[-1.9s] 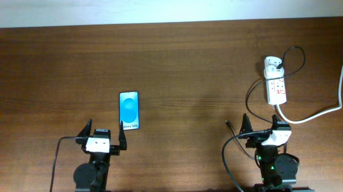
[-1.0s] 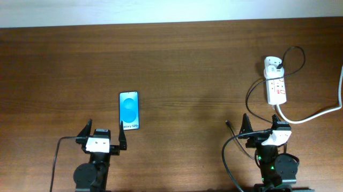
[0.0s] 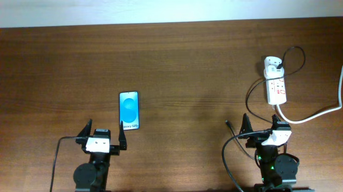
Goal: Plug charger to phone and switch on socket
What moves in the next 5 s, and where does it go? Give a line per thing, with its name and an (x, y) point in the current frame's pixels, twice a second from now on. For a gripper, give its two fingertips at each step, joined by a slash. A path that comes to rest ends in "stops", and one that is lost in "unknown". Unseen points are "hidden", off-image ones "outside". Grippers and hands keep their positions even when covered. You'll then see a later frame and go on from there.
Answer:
robot's left gripper: (92, 120)/(122, 122) (92, 120)/(122, 122) (90, 116)/(122, 121) (104, 98)/(133, 105) (109, 110)/(135, 109) (111, 110)/(135, 107) (114, 103)/(139, 100) (116, 106)/(140, 103) (117, 110)/(140, 107) (117, 113)/(140, 110) (119, 117)/(138, 115)

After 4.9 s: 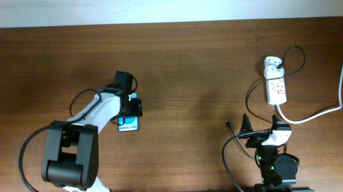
blue-screen smartphone: (128, 112) (125, 109) (133, 109) (129, 101) (131, 102) (132, 102) (134, 102) (136, 102) (138, 103) stops
robot's left gripper: (119, 115)/(138, 113) (114, 107)/(135, 104) (123, 115)/(143, 108) (120, 109)/(136, 95) (125, 112)/(138, 94) (126, 111)/(138, 93) (131, 110)/(141, 92) (133, 110)/(143, 92) (139, 112)/(150, 93) (137, 112)/(148, 93) (136, 113)/(150, 89)
robot's right gripper: (246, 115)/(273, 115) (246, 115)/(273, 115) (246, 115)/(273, 115) (217, 134)/(227, 126) (214, 138)/(222, 127) (192, 114)/(205, 104) (151, 110)/(163, 99) (143, 108)/(151, 103) (141, 108)/(146, 105) (144, 107)/(145, 107) (140, 109)/(140, 109)

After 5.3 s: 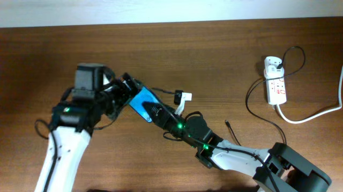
blue-screen smartphone: (142, 102) (152, 117) (194, 120) (169, 112) (146, 111) (141, 115) (138, 115) (130, 114) (139, 115) (142, 117) (145, 118)
robot's left gripper: (127, 104)/(144, 84) (83, 133)/(115, 130) (84, 149)/(116, 146) (120, 146)/(129, 125) (117, 127)/(120, 108) (136, 112)/(137, 104) (136, 108)/(136, 106) (126, 107)/(127, 106) (138, 108)/(138, 107) (144, 109)/(144, 108) (144, 112)/(144, 111)
robot's right gripper: (144, 104)/(144, 104) (153, 118)/(154, 118) (197, 124)/(197, 124) (187, 124)/(188, 124) (152, 118)/(152, 118) (147, 118)/(147, 118) (146, 116)/(146, 119) (148, 125)/(153, 133) (203, 116)/(228, 117) (224, 127)/(241, 126) (225, 129)/(232, 130)

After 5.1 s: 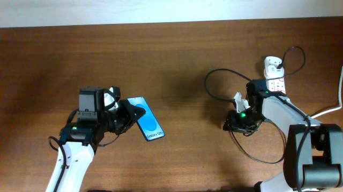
blue-screen smartphone: (146, 119) (147, 113) (148, 86) (137, 82) (129, 79) (127, 71) (127, 70) (126, 70) (125, 69) stops
black charging cable: (263, 111) (257, 111) (245, 108) (238, 98) (232, 93) (228, 100) (228, 97) (227, 95) (227, 93) stops
robot's left gripper: (144, 112)/(144, 111) (144, 113)/(144, 112) (148, 76)/(148, 76) (128, 68)/(128, 68) (131, 71)/(131, 71) (126, 62)/(126, 62) (125, 61)/(125, 61) stops
robot's right gripper: (224, 129)/(231, 130) (219, 129)/(220, 129) (198, 126)/(198, 126) (181, 81)/(181, 81) (180, 93)/(181, 93) (152, 118)/(152, 117) (152, 102)/(152, 102) (152, 104)/(152, 104) (151, 103)/(152, 103) (148, 103)/(148, 102) (148, 101)/(148, 101)

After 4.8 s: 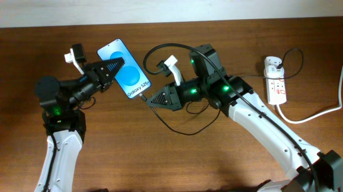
blue-screen smartphone: (124, 68) (123, 68) (123, 67) (122, 66) (118, 66) (121, 66) (124, 70) (129, 77) (133, 83) (155, 99) (155, 106)
black charging cable: (226, 93) (226, 92) (225, 92) (225, 91) (223, 90) (224, 91) (225, 94) (225, 97) (225, 101) (229, 106) (230, 107)
robot's left gripper: (124, 61)/(124, 60) (123, 60)/(123, 60) (122, 58)/(122, 58) (127, 59)/(127, 58) (116, 58)/(116, 57) (122, 59)/(122, 59) (127, 60)/(127, 60) (129, 62)/(129, 62) (135, 74)/(135, 74) (151, 88)/(151, 88) (156, 99)/(157, 99)
robot's right gripper: (148, 102)/(148, 102) (149, 100)/(149, 100) (147, 95)/(147, 95) (146, 93)/(147, 92) (146, 98)/(148, 96) (141, 99)/(141, 99) (139, 101)/(139, 100) (140, 102)/(140, 101) (142, 97)/(145, 95) (180, 90)/(196, 88) (207, 104)/(229, 102)

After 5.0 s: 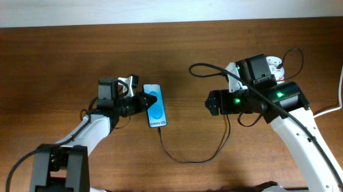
robot's left gripper: (156, 99)/(157, 99) (153, 100)/(154, 100) (147, 105)/(150, 104) (143, 110)/(149, 107) (142, 109)/(149, 106) (139, 102)/(147, 99) (137, 102)/(140, 101) (115, 149)/(127, 150) (107, 149)/(134, 150) stops
robot's right gripper: (207, 104)/(229, 102) (213, 111)/(237, 109) (214, 111)/(237, 109) (214, 111)/(237, 109) (214, 111)/(237, 109) (211, 111)/(237, 109) (213, 112)/(240, 110) (289, 151)/(317, 171) (288, 130)/(295, 137) (303, 130)/(305, 132) (294, 89)/(294, 89)

